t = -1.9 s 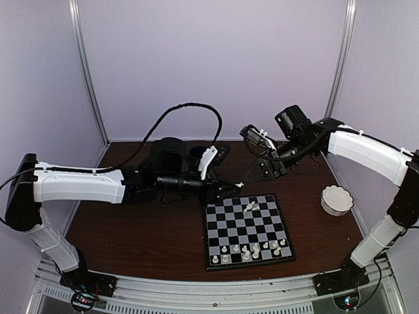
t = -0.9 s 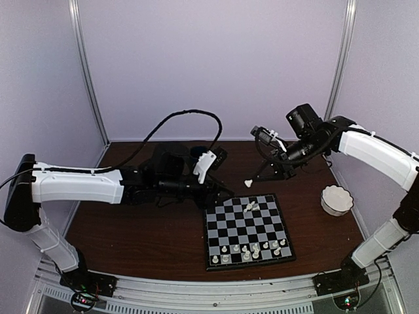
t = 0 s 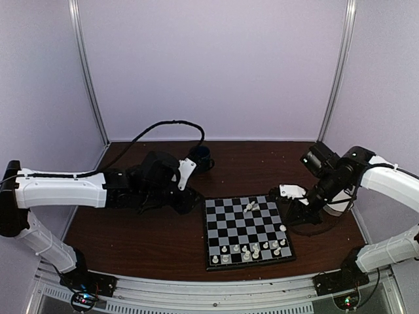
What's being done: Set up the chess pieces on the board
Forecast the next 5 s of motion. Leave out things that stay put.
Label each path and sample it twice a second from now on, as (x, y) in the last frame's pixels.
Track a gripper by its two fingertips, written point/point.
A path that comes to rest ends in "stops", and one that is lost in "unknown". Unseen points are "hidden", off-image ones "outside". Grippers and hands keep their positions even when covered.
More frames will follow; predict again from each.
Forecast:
white chess bishop: (283, 228) (277, 239) (267, 246) hidden hidden hidden (267, 253) stops
robot's left gripper: (192, 190)/(203, 198) (187, 186)/(203, 194) (183, 189)/(200, 196) (181, 189)/(198, 197) (181, 189)/(198, 197) (181, 189)/(198, 197) (180, 190)/(197, 198) (191, 192)/(206, 199) (207, 194)/(220, 202) (194, 202)/(207, 208) (189, 202)/(203, 208)
robot's right gripper: (286, 225)/(286, 223) (281, 237)/(280, 235) (270, 247)/(269, 245) (269, 252)/(268, 250) (268, 253)/(267, 251) (268, 254)/(266, 249) (276, 238)/(273, 230) (283, 208)/(285, 201) (278, 212)/(280, 203) (264, 199)/(265, 191) (261, 206)/(262, 198)

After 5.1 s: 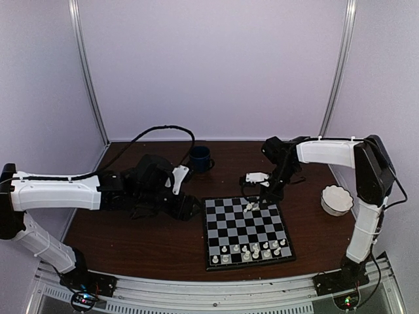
white chess pawn: (255, 209) (255, 209) (255, 209) (255, 209) (255, 209) (255, 208) (255, 203) (255, 197) (255, 192) (254, 196) (255, 196)
robot's left gripper: (189, 202)/(203, 208) (192, 203)/(205, 209) (192, 203)/(205, 209) (192, 203)/(205, 209) (193, 202)/(206, 208) (193, 202)/(206, 208) (193, 202)/(206, 208) (200, 194)/(213, 199) (216, 188)/(229, 192) (239, 195)/(250, 196) (250, 193)/(257, 193)
robot's right gripper: (261, 207)/(261, 199) (261, 211)/(261, 203) (257, 211)/(257, 204) (258, 211)/(258, 206) (259, 212)/(259, 206) (259, 211)/(259, 207) (263, 210)/(263, 207) (259, 201)/(259, 198) stops

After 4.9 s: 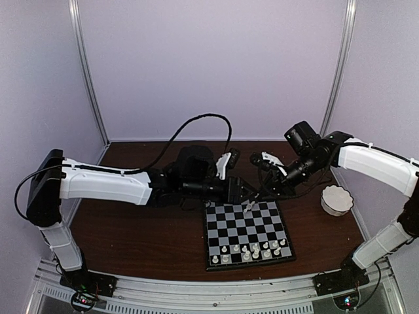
white chess pawn: (255, 196) (255, 196) (252, 198) (233, 210) (215, 234) (211, 244) hidden hidden hidden (214, 250) (214, 250)
robot's left gripper: (248, 194)/(257, 194) (254, 193)/(258, 193) (256, 192)/(258, 192) (234, 206)/(235, 207) (217, 229)/(218, 230) (213, 239)/(214, 240) (214, 245)/(215, 246) (216, 247)/(218, 248) (216, 246)/(220, 249) (220, 221)/(227, 227) (211, 213)/(220, 217)
robot's right gripper: (258, 200)/(257, 197) (258, 200)/(257, 196) (258, 200)/(257, 195) (278, 192)/(279, 180) (282, 197)/(285, 184) (280, 199)/(283, 186) (280, 200)/(283, 186) (280, 200)/(283, 186) (280, 200)/(283, 186) (279, 195)/(279, 181) (265, 200)/(263, 190)

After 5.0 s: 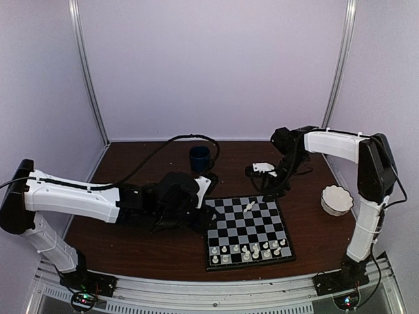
white chess bishop: (250, 205) (250, 205) (250, 205) (251, 206) (252, 206) (253, 205) (256, 201) (257, 200) (259, 200) stops
white chess pawn: (246, 209) (246, 209) (246, 209) (246, 209) (246, 209) (246, 206) (249, 199) (250, 197) (252, 200) (250, 215) (263, 219)
robot's left gripper: (211, 212)/(220, 217) (214, 211)/(223, 214) (213, 209)/(222, 213) (212, 211)/(221, 214) (215, 211)/(224, 214) (214, 211)/(223, 214) (224, 209)/(236, 211) (241, 204)/(251, 203) (246, 201)/(253, 198) (249, 200)/(252, 198) (243, 203)/(245, 202)
robot's right gripper: (265, 201)/(263, 191) (262, 207)/(258, 196) (256, 207)/(252, 199) (257, 208)/(255, 204) (258, 211)/(257, 209) (259, 212)/(259, 211) (262, 202)/(262, 201) (263, 205)/(263, 203) stops

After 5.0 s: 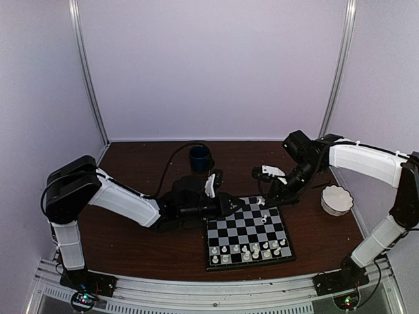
white chess bishop: (261, 201) (264, 203) (264, 203) (264, 203) (264, 203) (263, 203) (263, 197) (265, 186) stops
white chess pawn: (264, 219) (274, 218) (280, 215) stops
robot's left gripper: (242, 204)/(244, 203) (249, 201)/(257, 199) (255, 207)/(262, 205) (258, 208)/(263, 206) (260, 207)/(263, 205) (259, 207)/(261, 206) (257, 193)/(259, 192) (260, 183)/(262, 182) (261, 182)/(263, 182) (262, 181)/(263, 181) (255, 183)/(261, 181)
robot's right gripper: (266, 206)/(266, 205) (269, 208)/(268, 206) (267, 210)/(267, 208) (267, 210)/(266, 207) (267, 211)/(267, 208) (273, 199)/(272, 190) (274, 183)/(273, 183) (268, 184)/(266, 187) (268, 181)/(266, 183) (268, 182)/(267, 183) (271, 178)/(271, 178)

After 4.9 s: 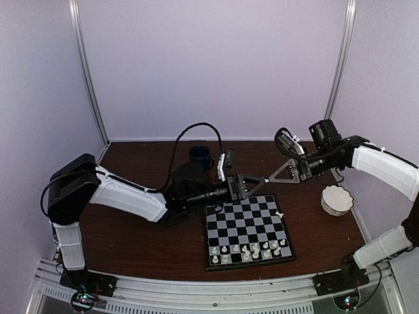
white chess bishop: (266, 181) (265, 216) (246, 241) hidden hidden hidden hidden hidden hidden (237, 256) (237, 256)
robot's left gripper: (258, 183)/(263, 181) (202, 184)/(213, 184) (163, 183)/(176, 183) (156, 188)/(169, 188) (155, 189)/(169, 189) (155, 190)/(169, 190) (155, 190)/(169, 190) (155, 191)/(169, 192) (155, 192)/(169, 192) (161, 192)/(175, 194) (185, 189)/(200, 192)
robot's right gripper: (270, 180)/(270, 180) (270, 214)/(270, 212) (250, 237)/(250, 235) (244, 252)/(243, 251) (240, 254)/(239, 252) (237, 255)/(236, 253) (238, 255)/(237, 254) (239, 256)/(237, 253) (241, 258)/(237, 251) (260, 218)/(258, 208) (277, 211)/(279, 202)

